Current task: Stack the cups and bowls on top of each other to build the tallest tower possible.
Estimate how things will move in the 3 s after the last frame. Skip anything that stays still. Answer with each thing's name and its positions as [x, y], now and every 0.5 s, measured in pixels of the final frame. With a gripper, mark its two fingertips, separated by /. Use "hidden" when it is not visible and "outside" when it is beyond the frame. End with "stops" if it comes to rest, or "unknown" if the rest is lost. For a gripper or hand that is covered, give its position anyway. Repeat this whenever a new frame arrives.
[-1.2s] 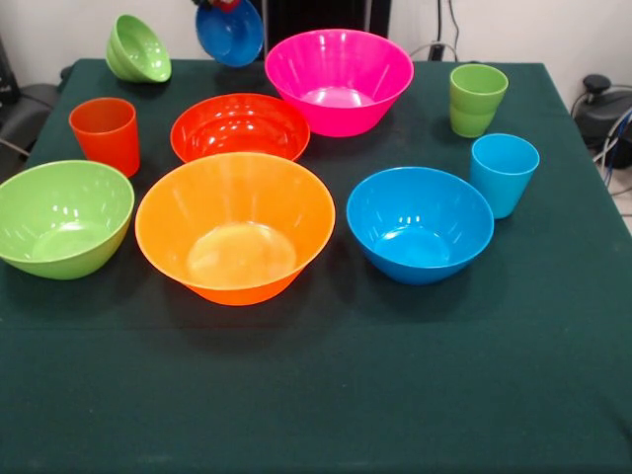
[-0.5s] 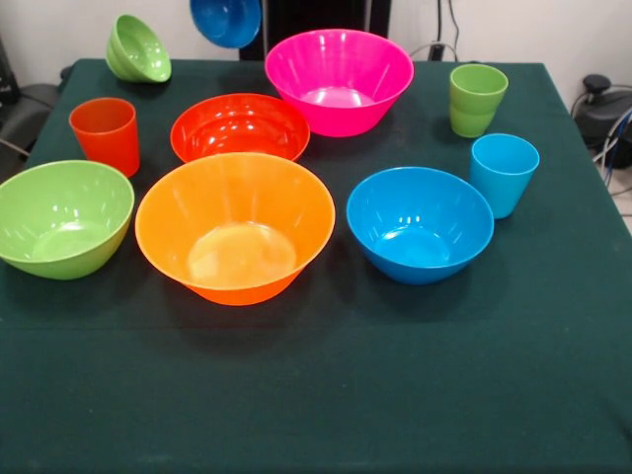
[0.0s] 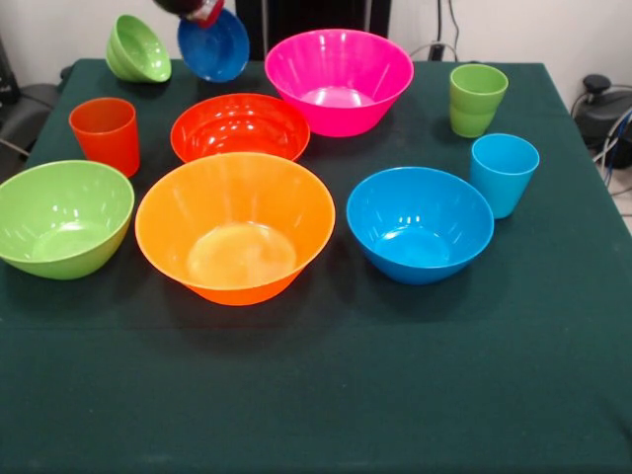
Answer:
small blue bowl: [213, 45] [218, 63] [222, 57] [224, 48] stops
gripper: [190, 17]/[190, 17] [192, 46]/[192, 46] [199, 36]/[199, 36] [196, 29]/[196, 29] [200, 21]/[200, 21] stops

